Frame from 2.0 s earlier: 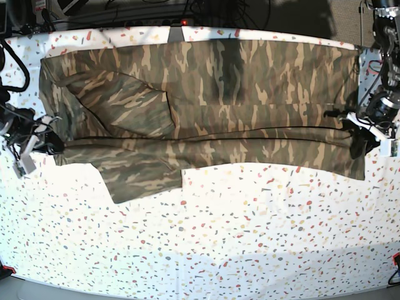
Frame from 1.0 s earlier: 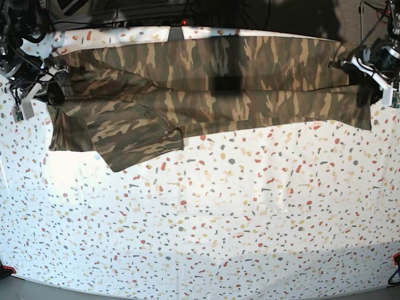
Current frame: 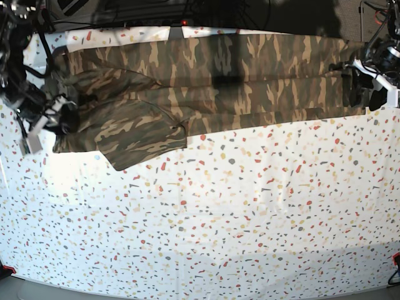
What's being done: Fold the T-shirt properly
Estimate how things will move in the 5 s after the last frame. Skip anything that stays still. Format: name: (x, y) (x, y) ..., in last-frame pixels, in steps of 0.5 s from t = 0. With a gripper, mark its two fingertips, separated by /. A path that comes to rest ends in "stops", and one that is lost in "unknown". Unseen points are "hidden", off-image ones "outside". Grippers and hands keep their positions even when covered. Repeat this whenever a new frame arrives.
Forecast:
robot's right gripper: (81, 136)/(73, 139) (110, 172)/(103, 175) (124, 171)/(117, 173) (120, 173)/(113, 175) (123, 165)/(116, 166) (123, 161)/(123, 162) (117, 189)/(116, 189) (124, 187)/(124, 187) (150, 137)/(149, 138) (166, 77)/(165, 78) (173, 59)/(172, 60)

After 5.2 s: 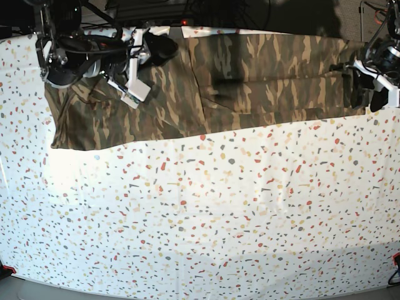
camouflage T-shirt: (199, 86) (199, 86) (199, 86) (199, 86) (199, 86) (203, 88) (225, 94) (253, 95) (228, 94) (221, 94) (219, 94)
robot's left gripper: (369, 108)/(352, 104) (369, 108)/(352, 104) (364, 98)/(349, 94) (367, 80)/(353, 79) (353, 82)/(342, 82) (351, 89)/(350, 90) (378, 110)/(376, 110) (396, 115)/(394, 115) (321, 114)/(319, 114) (257, 110)/(254, 109) (258, 116)/(240, 108)
robot's right gripper: (176, 55)/(170, 64) (188, 68)/(181, 82) (163, 92)/(155, 103) (138, 108)/(128, 118) (138, 108)/(129, 118) (139, 110)/(130, 119) (154, 123)/(144, 132) (172, 125)/(162, 133) stops

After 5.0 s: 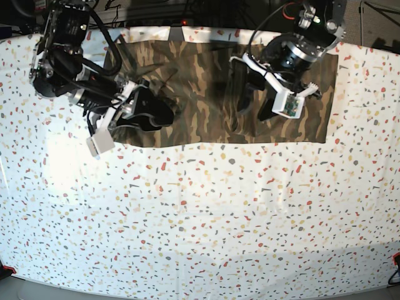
camouflage T-shirt: (219, 94) (219, 94) (219, 94) (217, 94) (217, 94) (218, 94) (218, 94) (200, 95) (176, 98) (189, 102) (208, 107)
robot's left gripper: (258, 116)/(240, 108) (273, 121)/(255, 113) (311, 127)/(293, 122) (312, 119)/(295, 114) (312, 122)/(294, 118) (312, 124)/(294, 119) (312, 124)/(294, 119) (312, 122)/(294, 117) (300, 94)/(285, 90) (268, 94)/(253, 88) (258, 94)/(243, 87)
robot's right gripper: (171, 126)/(161, 133) (167, 115)/(158, 123) (119, 107)/(106, 117) (105, 106)/(93, 111) (119, 105)/(110, 106) (129, 104)/(122, 105) (151, 89)/(146, 91) (122, 100)/(121, 101) (97, 112)/(97, 112) (157, 121)/(157, 122) (216, 114)/(215, 115)

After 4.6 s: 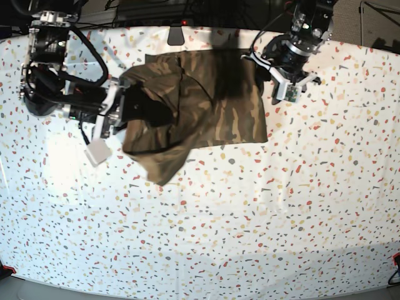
camouflage T-shirt: (193, 104) (212, 108) (215, 106) (216, 105) (206, 106) (205, 105) (204, 104) (230, 107) (246, 112) stops
robot's left gripper: (261, 94)/(245, 88) (258, 94)/(243, 87) (258, 93)/(243, 86) (295, 99)/(280, 92) (322, 117)/(306, 112) (243, 96)/(227, 86) (241, 85)/(228, 79) (286, 120)/(272, 116) (291, 148)/(278, 143) (296, 152)/(281, 146) (328, 108)/(314, 106)
robot's right gripper: (166, 128)/(165, 129) (226, 114)/(226, 114) (261, 107)/(254, 117) (284, 136)/(274, 150) (200, 172)/(190, 181) (186, 158)/(186, 159) (179, 150)/(179, 150) (174, 122)/(173, 122) (201, 91)/(200, 91) (191, 110)/(190, 111) (176, 139)/(175, 140)

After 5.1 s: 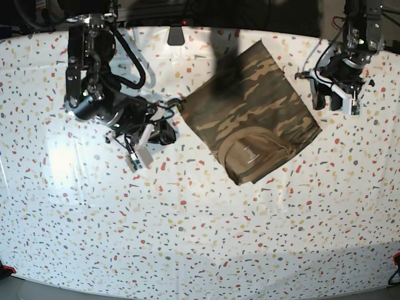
camouflage T-shirt: (249, 113) (252, 114) (245, 114) (255, 119) (257, 120) (259, 121) stops
robot's left gripper: (329, 108)/(315, 107) (312, 127)/(299, 127) (274, 136)/(261, 133) (315, 147)/(301, 145) (314, 167)/(299, 164) (313, 141)/(298, 138) (318, 145)/(304, 143) (335, 110)/(319, 106) (344, 35)/(328, 30) outside outside
robot's right gripper: (180, 143)/(179, 143) (197, 111)/(196, 111) (203, 84)/(202, 85) (176, 95)/(176, 95) (174, 96)/(173, 96) (174, 95)/(173, 96) (173, 96)/(173, 96) (168, 68)/(167, 69) outside outside outside

